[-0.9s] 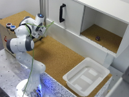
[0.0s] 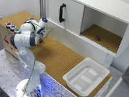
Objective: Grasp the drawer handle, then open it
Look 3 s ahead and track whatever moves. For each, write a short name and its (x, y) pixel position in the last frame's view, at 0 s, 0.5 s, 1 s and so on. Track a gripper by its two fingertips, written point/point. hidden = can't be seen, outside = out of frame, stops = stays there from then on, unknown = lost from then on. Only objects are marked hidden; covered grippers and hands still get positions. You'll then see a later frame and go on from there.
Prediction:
wooden drawer with black handle: (29, 38) (29, 38) (29, 38) (30, 38) (32, 39) (35, 42) (37, 43)
gripper: (40, 38)/(35, 33) (40, 39)/(35, 34) (38, 37)/(36, 35) (38, 37)/(37, 35) (41, 38)/(39, 37) (45, 41)/(44, 39) (50, 44)/(49, 42)

